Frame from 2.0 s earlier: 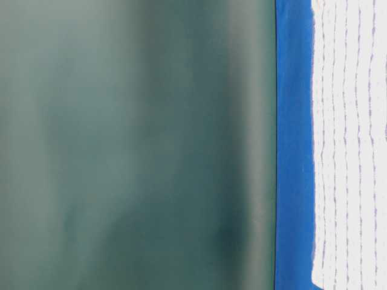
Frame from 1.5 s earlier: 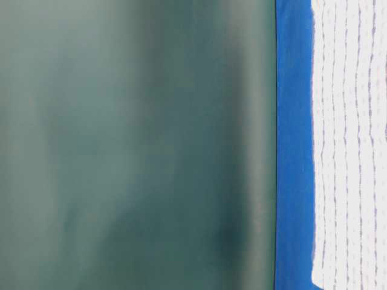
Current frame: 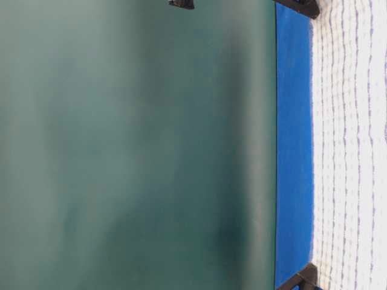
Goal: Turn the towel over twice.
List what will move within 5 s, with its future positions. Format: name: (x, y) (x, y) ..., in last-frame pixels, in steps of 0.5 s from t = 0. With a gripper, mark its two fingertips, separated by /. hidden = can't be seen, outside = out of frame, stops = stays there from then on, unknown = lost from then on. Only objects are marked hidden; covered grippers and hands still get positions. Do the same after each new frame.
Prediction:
blue-striped white towel: (351, 144) (297, 139) (243, 135) (198, 130) (227, 132) (311, 144) (350, 144) stops
left gripper: (312, 263)/(316, 267) (232, 259)/(237, 262) (152, 254)/(157, 257) (95, 250)/(101, 253) (159, 265)/(164, 269) outside outside outside outside outside outside
right gripper: (315, 18)/(319, 13) (238, 13)/(243, 9) (161, 7)/(166, 4) outside outside outside outside outside outside outside outside

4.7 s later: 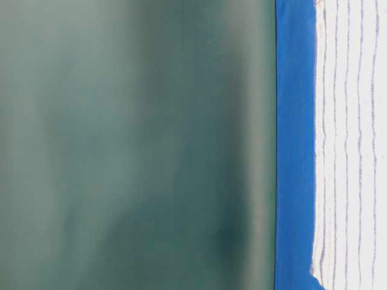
blue-striped white towel: (352, 144) (352, 144) (352, 144) (352, 144) (352, 144) (352, 144) (348, 148) (329, 149) (240, 136) (227, 131) (268, 130)
left gripper: outside outside outside outside (278, 274)/(285, 279) (318, 264)/(326, 269) (300, 265)/(306, 270) (264, 266)/(269, 269) (154, 259)/(160, 262) (148, 265)/(155, 269) (216, 282)/(222, 285)
right gripper: outside outside outside outside outside (320, 7)/(325, 2) (307, 8)/(312, 3) (296, 8)/(301, 4) outside outside outside

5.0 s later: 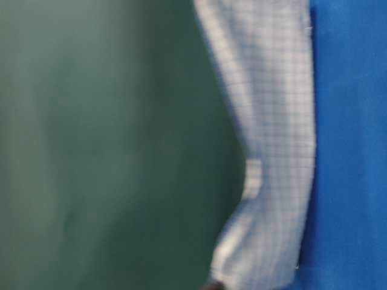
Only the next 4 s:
blue-striped white towel: (268, 130) (340, 145) (351, 144) stops

